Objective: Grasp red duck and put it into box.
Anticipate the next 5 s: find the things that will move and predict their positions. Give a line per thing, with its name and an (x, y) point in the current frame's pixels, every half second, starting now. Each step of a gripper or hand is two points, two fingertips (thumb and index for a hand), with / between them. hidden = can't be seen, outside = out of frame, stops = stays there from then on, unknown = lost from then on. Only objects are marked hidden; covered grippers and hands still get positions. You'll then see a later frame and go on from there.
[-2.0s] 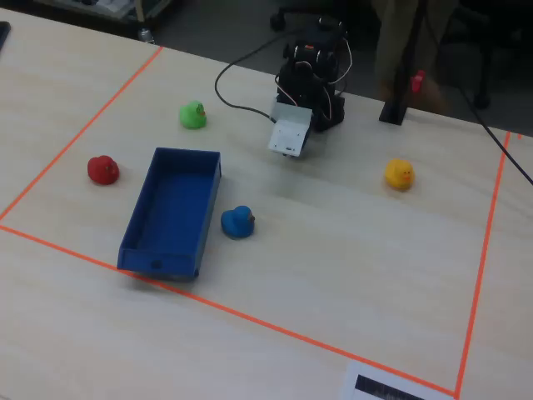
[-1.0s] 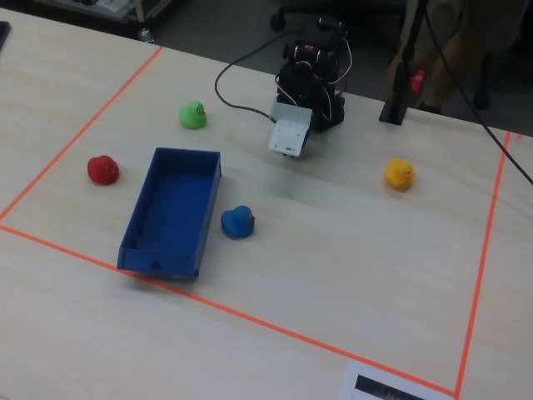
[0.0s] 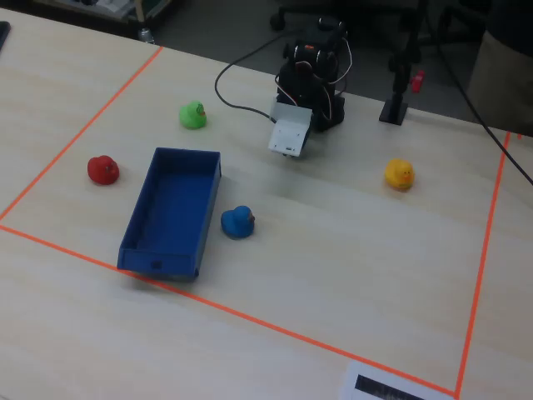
human hand: outside outside outside outside outside outside outside (507, 193)/(511, 210) (501, 202)/(504, 219) (496, 214)/(501, 232) (516, 188)/(525, 208)
gripper: (288, 158)/(289, 158) (288, 158)/(289, 158) (288, 158)/(294, 160) (280, 163)/(280, 163) (244, 140)/(244, 140) (151, 113)/(151, 113) (116, 119)/(124, 133) (98, 147)/(106, 163) (95, 156)/(103, 174) (96, 166)/(104, 182) (96, 160)/(97, 164)

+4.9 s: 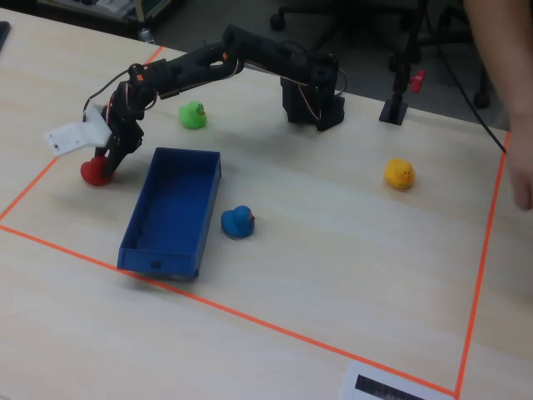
red rubber duck: (97, 171) (128, 132) (172, 141) (188, 172) (179, 183) (193, 180) (199, 175) stops
gripper: (95, 167)/(97, 172) (112, 109)/(114, 112) (186, 145)/(190, 147) (189, 173)/(192, 176) (174, 181)/(178, 184) (172, 181)/(183, 190) (167, 158)/(174, 164) (262, 136)/(263, 136) (283, 148)/(284, 148) (284, 156)/(286, 156) (287, 159)/(288, 160)

